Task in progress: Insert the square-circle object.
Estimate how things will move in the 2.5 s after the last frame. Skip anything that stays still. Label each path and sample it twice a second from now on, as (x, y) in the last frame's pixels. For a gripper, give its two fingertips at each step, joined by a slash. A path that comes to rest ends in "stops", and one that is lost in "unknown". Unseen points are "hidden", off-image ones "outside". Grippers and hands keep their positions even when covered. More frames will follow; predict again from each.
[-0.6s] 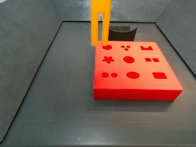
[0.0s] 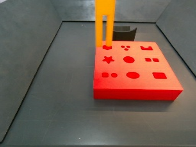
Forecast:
orange two-pronged peg: (105, 12) (110, 28) (111, 35) (113, 42) (111, 50) (109, 57)
robot gripper: outside (98, 7)/(124, 8) (100, 18)/(126, 19) (102, 27)/(126, 27) (101, 36)/(125, 36) (99, 44)/(122, 44)

